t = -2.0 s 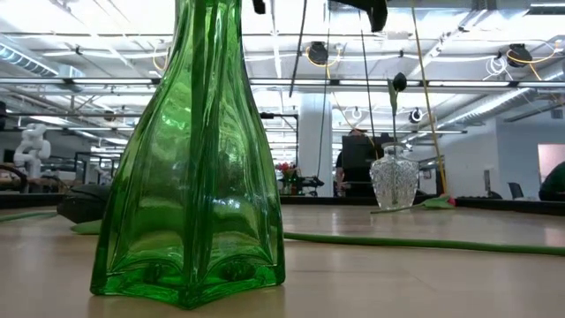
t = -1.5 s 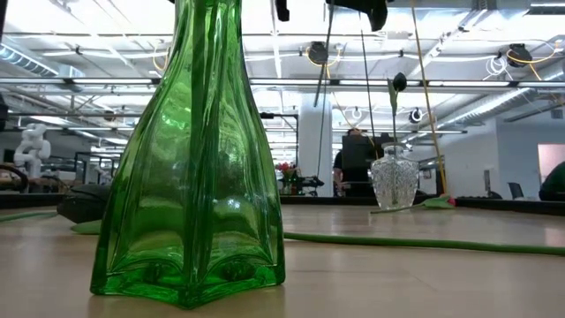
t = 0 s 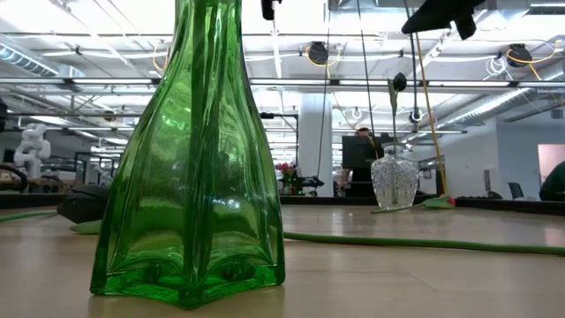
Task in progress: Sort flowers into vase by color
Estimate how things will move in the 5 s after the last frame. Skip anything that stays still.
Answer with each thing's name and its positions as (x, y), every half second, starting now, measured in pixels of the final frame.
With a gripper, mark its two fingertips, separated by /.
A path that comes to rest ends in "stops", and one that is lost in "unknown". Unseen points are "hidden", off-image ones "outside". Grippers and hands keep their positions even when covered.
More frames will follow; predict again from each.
red tulip with thin dark stem: (412, 49) (412, 71) (406, 75) (390, 91) (374, 107) stops
robot's left gripper: outside outside outside outside outside outside outside (222, 50)/(230, 44) (208, 64)/(217, 58) (201, 74)/(210, 70) (203, 74)/(210, 69)
robot's right gripper: (403, 31)/(403, 32) (409, 48)/(409, 48) (405, 43)/(405, 43) (387, 64)/(387, 64) (379, 103)/(381, 104) (386, 86)/(392, 90) (412, 60)/(419, 68) (457, 104)/(468, 110) (480, 132)/(495, 133) (463, 170)/(478, 172) (437, 172)/(448, 178)

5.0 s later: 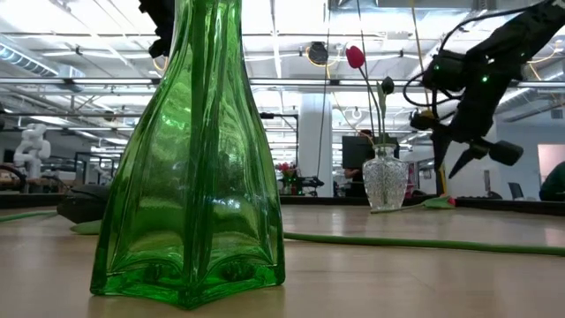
red tulip with thin dark stem: (374, 111) (374, 111) (374, 111) (372, 113) (371, 114) (371, 115) (371, 115) (372, 120) (378, 126) (388, 128) (390, 128)
red tulip with green leaves: (421, 206) (421, 206) (422, 208) (425, 208) (424, 140) (422, 73) (400, 44) (387, 85) (384, 111) (380, 117) (383, 124)
robot's right gripper: (437, 172)/(448, 178) (428, 195)/(436, 198) (432, 206)/(440, 209) (440, 210)/(441, 210) (446, 152)/(446, 152) (429, 28)/(429, 28) (402, 23)/(402, 23) (379, 55)/(379, 55) (385, 95)/(385, 95) (378, 86)/(380, 90) (401, 51)/(406, 59)

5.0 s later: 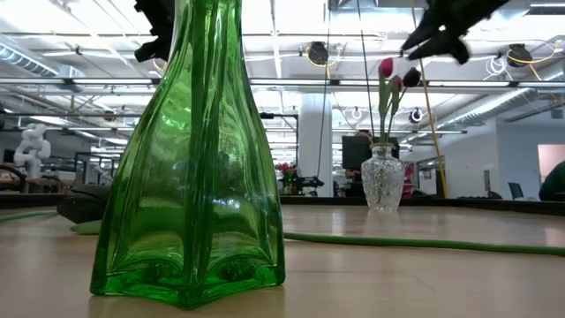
green-stemmed flower: (40, 215) (40, 215) (40, 215) (48, 207) (62, 193) (71, 185) hidden hidden hidden hidden (203, 13)
robot's left gripper: (197, 78)/(206, 72) (139, 95)/(153, 93) (105, 136)/(123, 136) (85, 189)/(103, 189) (95, 208)/(97, 208) (154, 143)/(155, 142) outside outside outside outside outside
robot's right gripper: (401, 51)/(406, 59) (471, 81)/(478, 88) (504, 135)/(513, 141) (490, 131)/(498, 138) (462, 120)/(470, 128) (468, 135)/(478, 141) (520, 177)/(531, 184) (471, 146)/(476, 156) (457, 69)/(452, 86) (467, 37)/(458, 57) (462, 35)/(454, 56)

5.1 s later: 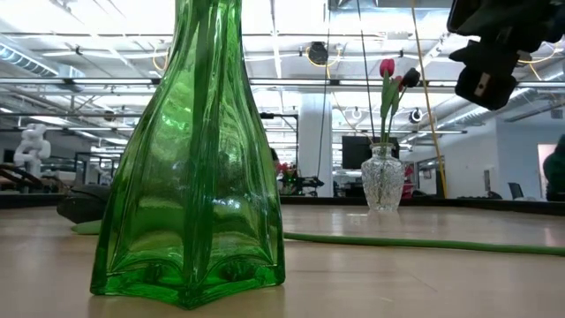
green glass vase: (192, 168) (172, 175) (149, 177) stops
black tulip with long leafy stem: (296, 235) (296, 235) (296, 235) (296, 235) (296, 235) (296, 235) (296, 235) (296, 235) (330, 216) (388, 185) (405, 151)
green-stemmed flower: (203, 13) (169, 35) (141, 59) (134, 75) stops
robot's right gripper: (460, 36)/(453, 57) (449, 42)/(444, 62) (445, 45)/(441, 64) (443, 46)/(439, 65) (441, 51)/(437, 69) (410, 61)/(403, 76) (335, 161)/(332, 170) (270, 221)/(270, 225) (300, 259)/(300, 259) (389, 218)/(389, 218) (418, 117)/(418, 117)

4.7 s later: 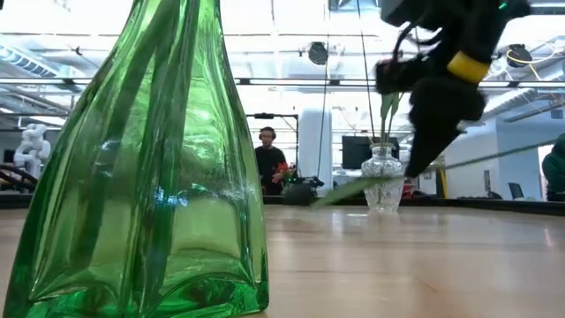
black tulip with long leafy stem: (411, 173) (401, 136) (390, 99) (380, 62) (371, 59) (372, 57) (380, 63) (369, 89) (364, 105) (360, 117) (358, 126)
robot's left gripper: outside outside (178, 11)/outside (228, 8)/outside (232, 29)/(234, 20) (229, 41)/(231, 35) (230, 48)/(232, 42) stops
robot's right gripper: (411, 178)/(411, 178) (415, 77)/(415, 77) (401, 56)/(401, 56) (377, 57)/(377, 57) (349, 58)/(349, 58) (367, 42)/(367, 42) (375, 57)/(375, 57) (361, 83)/(361, 83) (357, 93)/(357, 93) (359, 84)/(362, 86) (366, 51)/(369, 54)

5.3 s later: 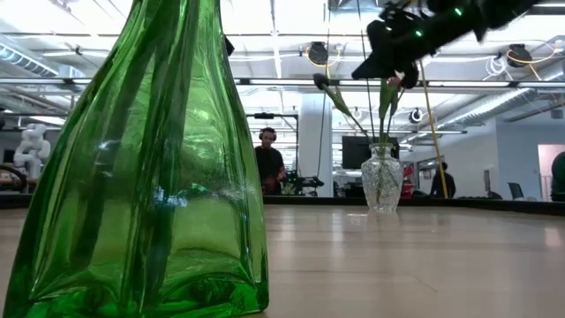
robot's left gripper: (229, 51)/(231, 48) (212, 65)/(215, 62) (207, 68)/(209, 65) (206, 69)/(208, 66) (201, 74)/(202, 71) (198, 77)/(198, 74) (224, 77)/(224, 73) (274, 98)/(276, 95) (298, 104)/(302, 101) (301, 107)/(304, 102) (272, 60)/(274, 53)
robot's right gripper: (353, 76)/(353, 77) (322, 103)/(322, 103) (344, 97)/(344, 97) (333, 90)/(334, 90) (337, 127)/(337, 127) (357, 88)/(357, 88) (381, 60)/(381, 60) (421, 85)/(421, 85) (412, 124)/(412, 124) (431, 124)/(431, 124) (431, 114)/(431, 114)

